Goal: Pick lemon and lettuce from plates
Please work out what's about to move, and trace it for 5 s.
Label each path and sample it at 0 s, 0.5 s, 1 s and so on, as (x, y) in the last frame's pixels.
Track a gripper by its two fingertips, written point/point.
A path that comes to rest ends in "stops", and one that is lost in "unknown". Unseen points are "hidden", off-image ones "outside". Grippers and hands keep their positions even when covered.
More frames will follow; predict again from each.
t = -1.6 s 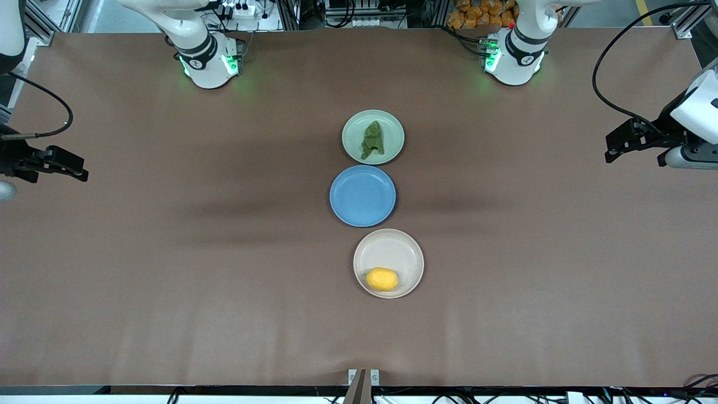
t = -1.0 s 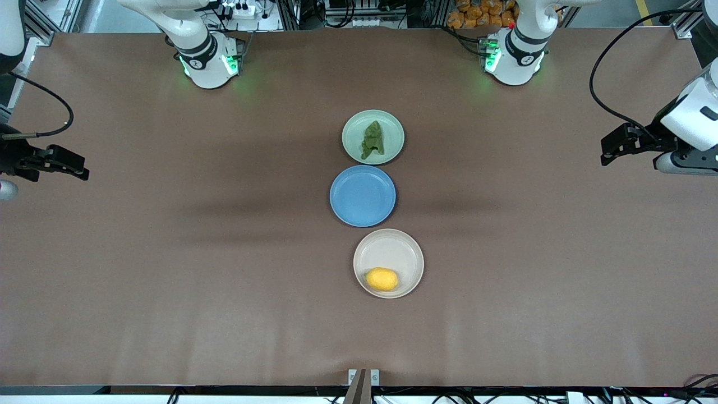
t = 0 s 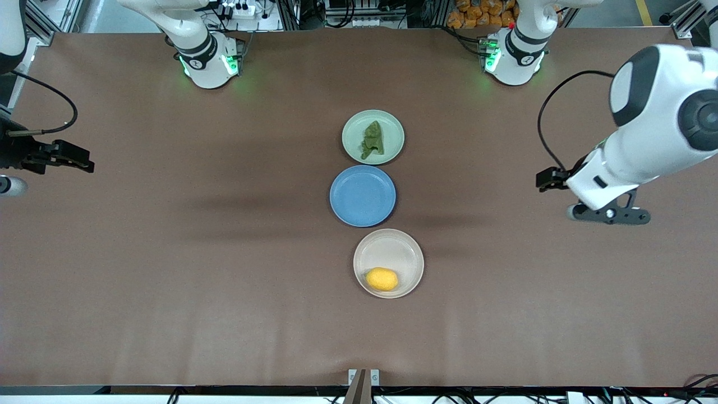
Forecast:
robot's left gripper: (542, 189)/(583, 192) (503, 223)/(542, 223) (463, 247)/(498, 244) (419, 264)/(451, 261) (388, 272)/(418, 268) (371, 274)/(400, 273) (370, 276)/(398, 276) (368, 276)/(395, 276) stops
robot's right gripper: (47, 170)/(92, 168) (73, 170)/(116, 165) (122, 167)/(162, 158) (158, 175)/(197, 163) (203, 174)/(241, 165) (245, 176)/(281, 168) (284, 165)/(317, 160) (323, 155)/(354, 154) (340, 152)/(370, 152) (355, 141)/(383, 142) (359, 138)/(386, 140)

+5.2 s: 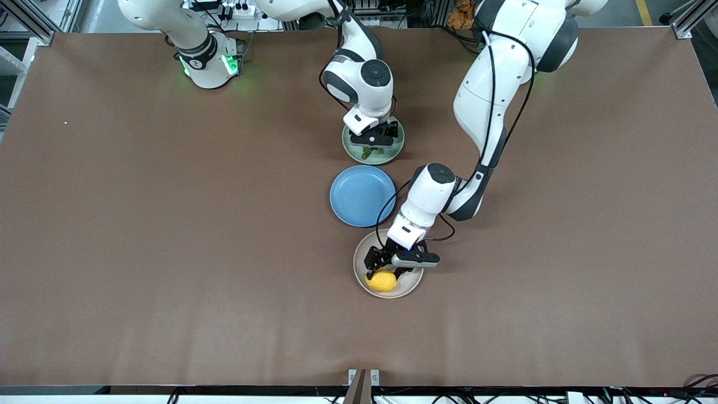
yellow lemon: (381, 281) (382, 283) (389, 281) (403, 271) (424, 260) (459, 254) (491, 250) (518, 246) (536, 242) (545, 240) (532, 247)
green lettuce leaf: (372, 139) (373, 141) (373, 145) (369, 148) hidden hidden hidden hidden hidden (182, 209) (192, 209)
robot's left gripper: (369, 279)/(392, 280) (368, 282)/(391, 283) (374, 280)/(398, 281) (382, 274)/(407, 273) (411, 256)/(438, 254) (443, 248)/(470, 249) (491, 246)/(517, 252) (517, 239)/(544, 248) (520, 237)/(550, 247) (529, 242)/(561, 248) (537, 229)/(570, 234)
robot's right gripper: (360, 138)/(387, 140) (363, 140)/(387, 142) (372, 145)/(378, 145) (366, 147)/(369, 147) (352, 146)/(356, 147) (311, 151)/(315, 152) (241, 184)/(245, 185) (205, 197)/(209, 198) (180, 210)/(185, 212) (172, 210)/(188, 216) (156, 211)/(186, 223)

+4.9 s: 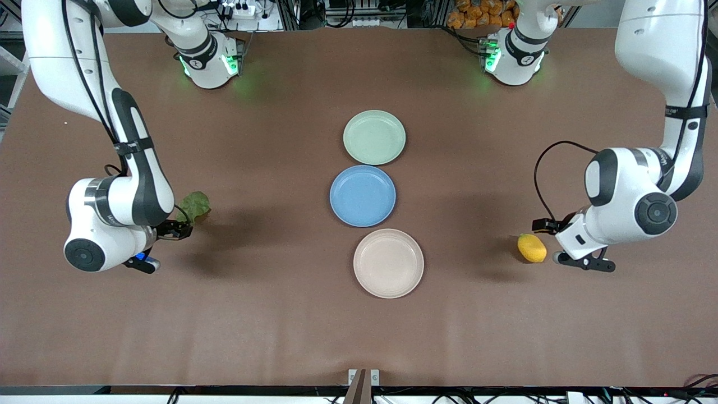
robot's left gripper: (537, 231)/(569, 236) (540, 211)/(574, 217) (538, 195)/(572, 201) (545, 183)/(579, 188) (558, 190)/(595, 195) (570, 179)/(608, 184) (582, 162)/(622, 167) (595, 154)/(638, 159) (604, 152)/(650, 157) (613, 147)/(660, 152) (617, 152)/(666, 157)
robot's right gripper: (157, 211)/(187, 223) (145, 208)/(177, 221) (131, 209)/(165, 221) (107, 203)/(145, 211) (61, 164)/(104, 171) (50, 148)/(94, 155) (40, 142)/(85, 149) (34, 136)/(79, 144) (30, 138)/(75, 146) stops

